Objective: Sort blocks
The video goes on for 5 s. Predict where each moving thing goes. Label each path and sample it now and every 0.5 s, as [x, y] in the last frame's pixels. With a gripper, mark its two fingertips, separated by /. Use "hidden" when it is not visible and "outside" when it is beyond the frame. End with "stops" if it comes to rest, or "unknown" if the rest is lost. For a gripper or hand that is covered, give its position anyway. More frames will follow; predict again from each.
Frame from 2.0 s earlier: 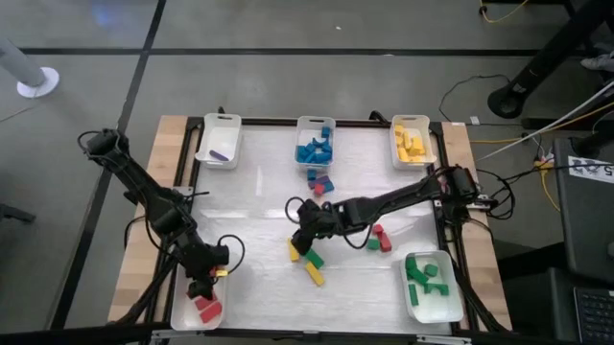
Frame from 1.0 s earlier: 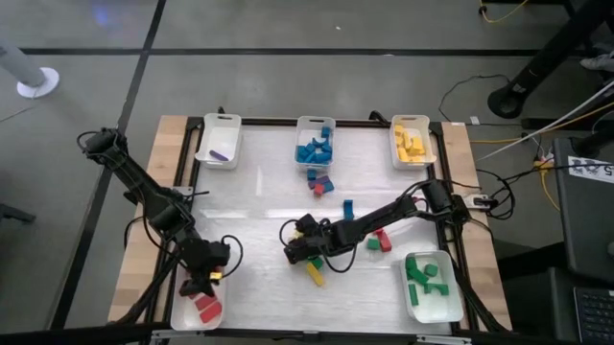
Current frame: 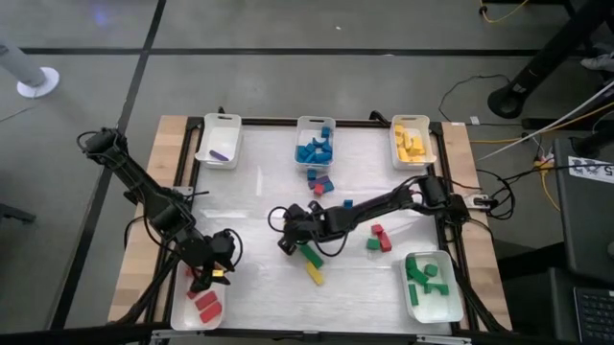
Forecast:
yellow rectangular block: hidden hidden hidden hidden hidden hidden hidden hidden hidden [379, 146] [400, 146]
robot's left gripper: [234, 272]/[230, 283] [234, 272]/[230, 283] [234, 272]/[230, 283] [234, 272]/[230, 283] [233, 270]/[229, 282] [233, 269]/[228, 281] [233, 269]/[229, 281] [235, 267]/[231, 278] [241, 259]/[238, 271] [277, 238]/[276, 251] [300, 225]/[301, 237]
robot's right gripper: [286, 229]/[291, 223] [278, 233]/[282, 227] [279, 241]/[283, 232] [283, 238]/[293, 229] [283, 235]/[293, 227] [285, 234]/[295, 226] [287, 234]/[295, 227] [290, 228]/[294, 224] [312, 189]/[317, 185] [367, 146]/[372, 141] [398, 141]/[404, 136]

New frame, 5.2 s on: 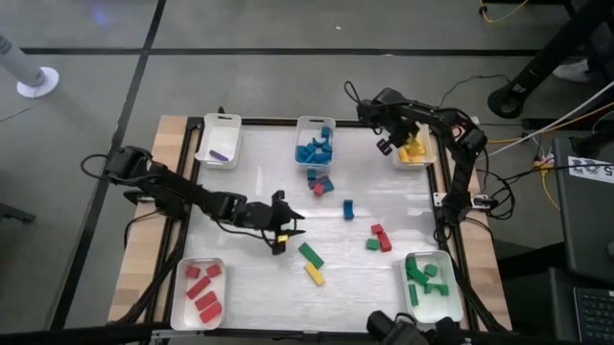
robot's left gripper: [304, 220]/[304, 232] [308, 230]/[306, 241] [308, 235]/[303, 246] [310, 242]/[304, 252] [312, 245]/[307, 255] [313, 246]/[308, 257] [310, 250]/[304, 260] [314, 249]/[308, 259] [313, 244]/[308, 254] stops
robot's right gripper: [408, 144]/[414, 139] [410, 146]/[415, 141] [408, 148]/[419, 137] [393, 139]/[404, 129] [360, 132]/[372, 122] [348, 149]/[358, 136] [336, 165]/[345, 151] [330, 178]/[337, 163] [328, 178]/[336, 163] [326, 185]/[332, 169] [351, 189]/[359, 172]

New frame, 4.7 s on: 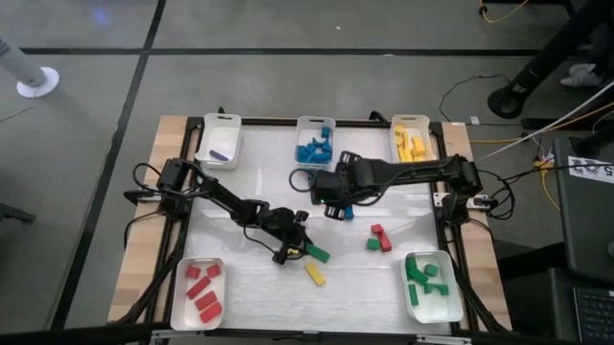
long green block: [317, 252] [317, 251] [326, 250] [336, 249] [345, 246] [346, 246] [346, 245] [347, 246] [353, 249] [380, 256] [408, 262]
robot's left gripper: [311, 247]/[308, 254] [312, 247]/[309, 254] [318, 246]/[315, 253] [331, 243]/[328, 251] [340, 240]/[337, 248] [341, 240]/[338, 249] [341, 237]/[339, 246] [342, 237]/[339, 245] [339, 239]/[335, 252] stops
robot's right gripper: [332, 192]/[337, 176] [364, 189]/[374, 173] [348, 224]/[352, 210] [340, 244]/[342, 231] [337, 241]/[341, 234] [340, 245]/[344, 241] [342, 251]/[346, 246] [343, 249]/[345, 248] [347, 258]/[348, 257] [370, 256]/[371, 254] [414, 258]/[414, 256]

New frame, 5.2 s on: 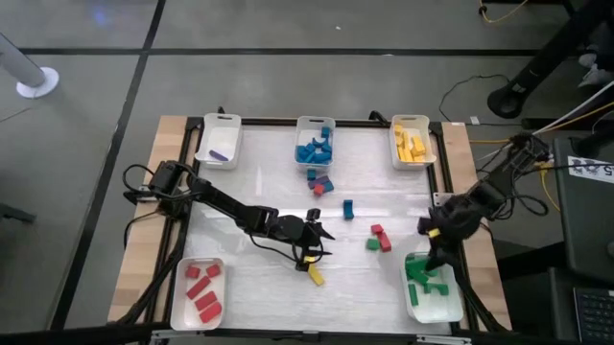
long green block: [419, 265] [426, 272] [430, 275] [431, 282] stops
robot's left gripper: [334, 240]/[332, 253] [336, 210]/[338, 223] [338, 201]/[343, 210] [350, 201]/[353, 212] [331, 198]/[334, 210] [292, 183]/[298, 194] [284, 187]/[288, 198] stops
robot's right gripper: [426, 270]/[425, 268] [434, 278]/[434, 275] [432, 281]/[433, 273] [432, 286]/[433, 278] [388, 237]/[391, 229] [366, 212]/[373, 207] [344, 212]/[352, 209] [344, 211]/[353, 209] [344, 211]/[352, 208] [345, 203]/[354, 201] [342, 202]/[351, 200]

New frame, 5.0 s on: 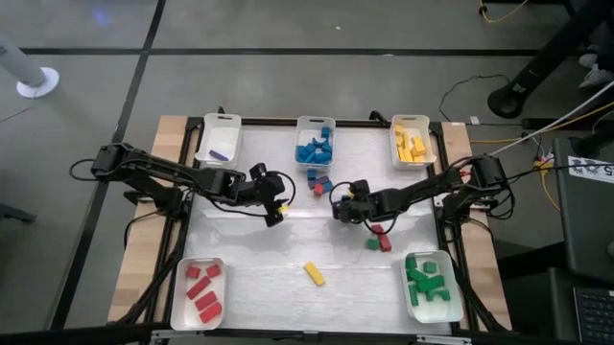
blue block: hidden hidden hidden hidden hidden hidden [321, 178] [316, 155] [313, 149] stops
robot's left gripper: [284, 187]/[288, 199] [284, 187]/[288, 199] [284, 187]/[288, 199] [284, 187]/[288, 199] [284, 187]/[288, 199] [282, 188]/[286, 199] [281, 192]/[285, 203] [282, 199]/[286, 211] [294, 210]/[295, 222] [312, 250]/[307, 262] [316, 265]/[309, 276]
robot's right gripper: [342, 202]/[351, 200] [342, 198]/[350, 197] [342, 196]/[351, 195] [342, 197]/[351, 196] [342, 195]/[349, 194] [342, 190]/[350, 189] [329, 158]/[336, 156] [323, 138]/[330, 136] [321, 134]/[332, 132] [309, 154]/[318, 149] [313, 178]/[320, 173]

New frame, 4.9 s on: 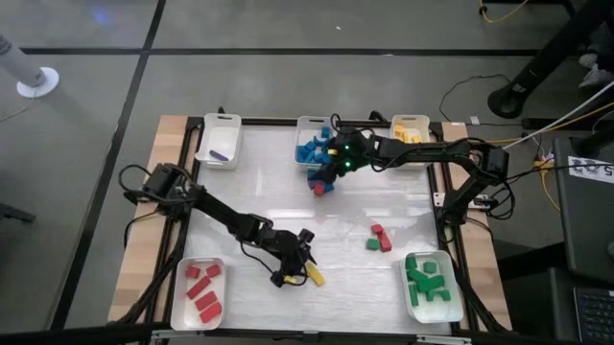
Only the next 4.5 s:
long yellow block: [315, 273] [315, 273] [315, 271] [311, 238] [311, 222] [313, 217] stops
robot's left gripper: [316, 265]/[309, 276] [315, 267]/[308, 278] [313, 266]/[310, 272] [308, 236]/[306, 242] [307, 211]/[304, 218] [310, 209]/[308, 216] stops
robot's right gripper: [312, 177]/[318, 172] [313, 178]/[320, 173] [306, 192]/[310, 183] [314, 222]/[314, 206] [325, 219]/[326, 203] [321, 223]/[321, 207] [318, 226]/[317, 210] [318, 225]/[317, 210] [314, 216]/[313, 207] [313, 217]/[313, 211]

